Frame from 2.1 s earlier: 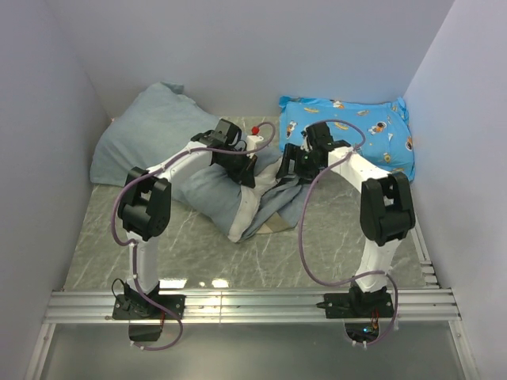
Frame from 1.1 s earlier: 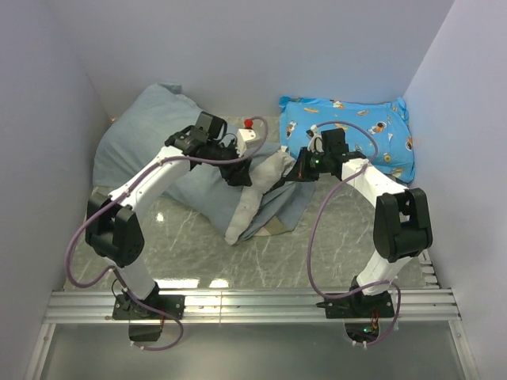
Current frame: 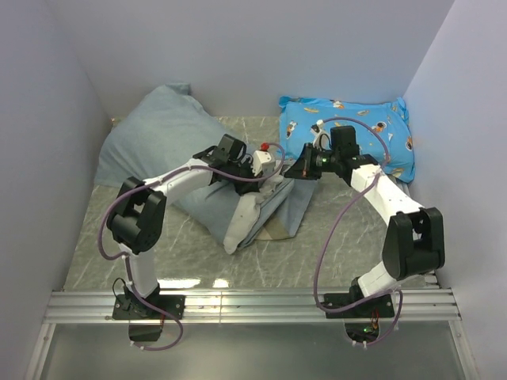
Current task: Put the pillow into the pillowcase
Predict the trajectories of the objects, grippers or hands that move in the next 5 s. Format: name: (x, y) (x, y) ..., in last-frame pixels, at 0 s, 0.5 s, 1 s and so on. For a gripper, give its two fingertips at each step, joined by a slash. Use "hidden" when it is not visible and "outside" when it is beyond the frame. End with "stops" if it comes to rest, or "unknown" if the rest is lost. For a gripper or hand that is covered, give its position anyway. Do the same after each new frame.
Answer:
white pillow: (193, 168) (193, 168) (193, 165) (191, 158) (191, 156) (193, 154) (193, 153) (193, 152) (193, 154) (194, 157) (195, 159)
grey-blue and patchwork pillowcase: (198, 167) (198, 168) (198, 166) (196, 159) (196, 157) (196, 156) (196, 155) (199, 156) (203, 160) stops
robot's left gripper: (257, 194)/(257, 194) (272, 174)/(272, 174) (258, 160)/(270, 167) (246, 191)/(252, 215) (255, 196)/(256, 200) (260, 188)/(260, 188) (260, 185)/(260, 185) (270, 174)/(270, 174) (259, 173)/(267, 178) (245, 167)/(257, 177) (264, 170)/(269, 174)
robot's right gripper: (286, 174)/(286, 174) (266, 199)/(266, 199) (281, 174)/(281, 174) (276, 163)/(277, 163) (286, 191)/(294, 194) (287, 175)/(295, 179) (283, 184)/(283, 184) (273, 178)/(273, 178) (284, 173)/(284, 173) (284, 176)/(284, 176) (284, 183)/(284, 183)

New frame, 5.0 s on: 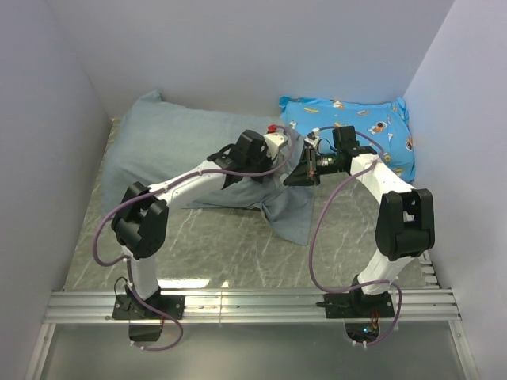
grey-blue and patchwork pillowcase: (205, 163) (205, 164) (206, 166) (206, 167) (205, 168) (204, 171) (204, 175) stops
robot's left gripper: (266, 171)/(268, 172) (251, 160)/(251, 160) (254, 171)/(256, 173) (271, 184)/(276, 192) (265, 180)/(265, 180) (258, 181)/(260, 184) (261, 167)/(276, 187) (247, 162)/(262, 180) (243, 158)/(243, 158) (260, 165)/(260, 165) (263, 168)/(263, 168)
robot's right gripper: (284, 183)/(284, 183) (282, 182)/(282, 182) (276, 173)/(276, 173) (277, 180)/(277, 180) (280, 182)/(280, 182) (278, 183)/(278, 183) (281, 194)/(281, 194) (282, 194)/(282, 194) (282, 193)/(282, 193) (252, 174)/(252, 174) (253, 186)/(253, 186)

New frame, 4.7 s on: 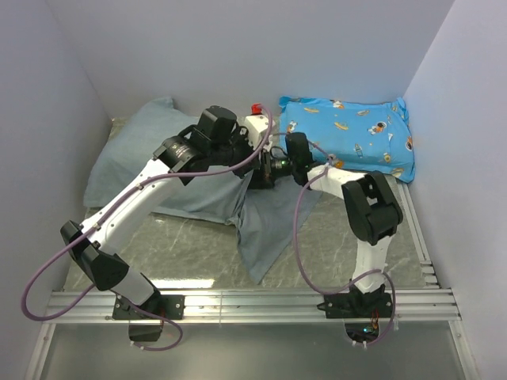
grey-blue and patchwork pillowcase: (203, 175) (204, 175) (204, 174) (204, 172) (208, 174) (210, 177) (209, 177) (209, 176) (210, 170) (214, 188) (212, 197)
robot's left gripper: (261, 166)/(261, 166) (263, 167)/(263, 167) (263, 176)/(263, 176) (268, 153)/(268, 153) (284, 177)/(284, 177) (248, 141)/(266, 156) (98, 202)/(124, 203) (104, 227)/(126, 228) (108, 214)/(108, 214) (74, 161)/(74, 161) (78, 140)/(94, 142)
robot's right gripper: (240, 185)/(240, 185) (269, 184)/(269, 184) (275, 191)/(275, 191) (240, 177)/(240, 177) (291, 156)/(298, 160) (312, 193)/(329, 193) (294, 247)/(309, 229) (295, 238)/(296, 236) (318, 216)/(318, 216) (337, 172)/(337, 172) (316, 161)/(337, 144)

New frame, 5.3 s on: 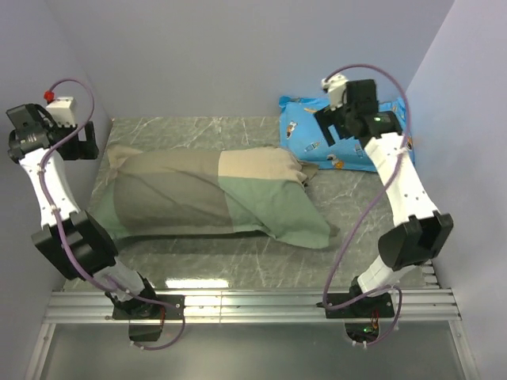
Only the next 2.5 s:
grey-blue and patchwork pillowcase: (209, 196) (206, 206) (207, 202) (207, 199) (204, 198) (201, 197)
robot's left gripper: (68, 150)/(98, 150) (128, 178)/(152, 186) (79, 199)/(105, 207) (100, 250)/(122, 263) (94, 250)/(94, 250) (71, 197)/(99, 213)
robot's right gripper: (328, 136)/(353, 122) (282, 214)/(296, 198) (312, 201)/(330, 192) (310, 252)/(323, 237) (312, 233)/(312, 233) (316, 214)/(333, 196)

